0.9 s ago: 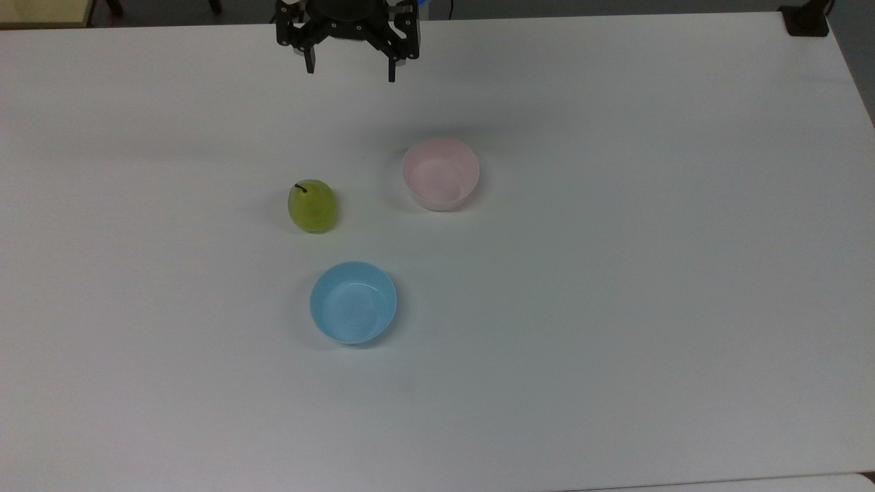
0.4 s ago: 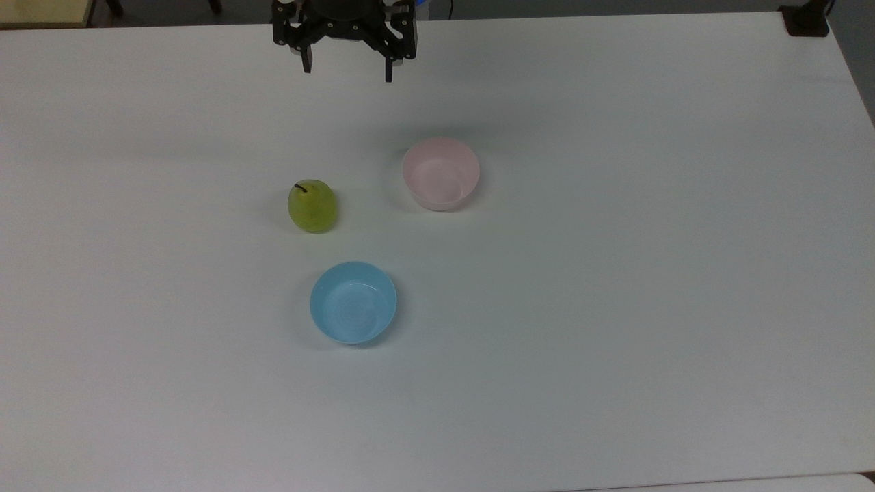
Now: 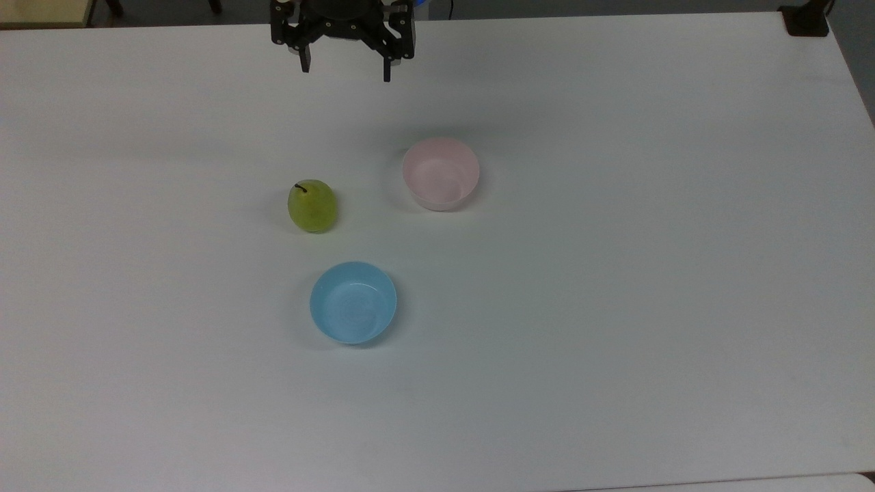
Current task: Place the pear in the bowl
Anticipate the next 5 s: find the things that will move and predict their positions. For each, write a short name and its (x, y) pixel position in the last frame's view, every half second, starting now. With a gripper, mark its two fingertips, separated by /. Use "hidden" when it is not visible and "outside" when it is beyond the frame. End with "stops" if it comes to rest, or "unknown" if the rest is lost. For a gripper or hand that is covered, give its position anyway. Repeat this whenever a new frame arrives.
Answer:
green pear: (313, 206) (313, 206) (313, 206) (313, 206) (313, 205) (312, 196) (301, 165) (298, 127) (398, 123) (447, 131) (455, 157)
black robot gripper: (305, 71)/(387, 81) (257, 83)/(340, 90) (248, 130)/(325, 129) (268, 178)/(337, 175) (285, 209)/(345, 204) (287, 202)/(338, 199) (277, 172)/(325, 169) (272, 133)/(326, 133) (374, 127)/(424, 128) (426, 137)/(470, 136) (434, 163)/(477, 160)

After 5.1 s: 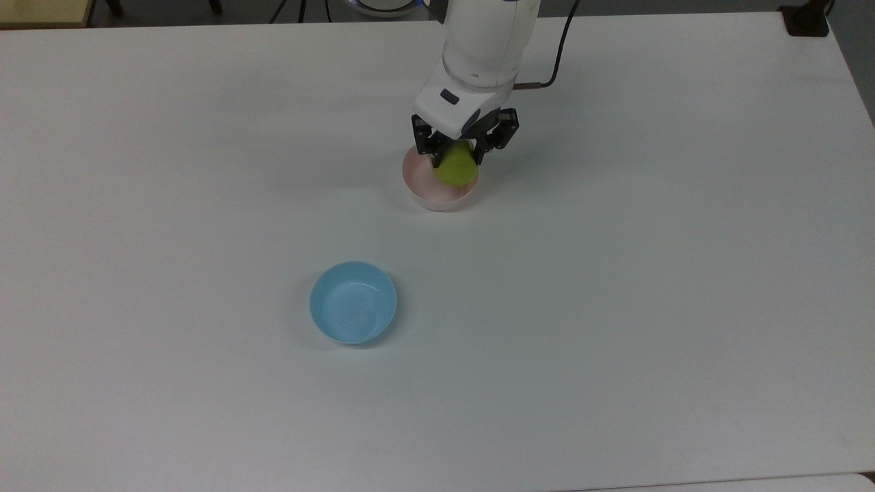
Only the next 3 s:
green pear: (455, 161) (452, 172) (446, 179) stops
black robot gripper: (435, 167)/(477, 164) (433, 177)/(474, 174) (425, 179)/(470, 177) (410, 161)/(472, 159) (373, 103)/(446, 108) (328, 64)/(409, 74) (313, 63)/(394, 75)

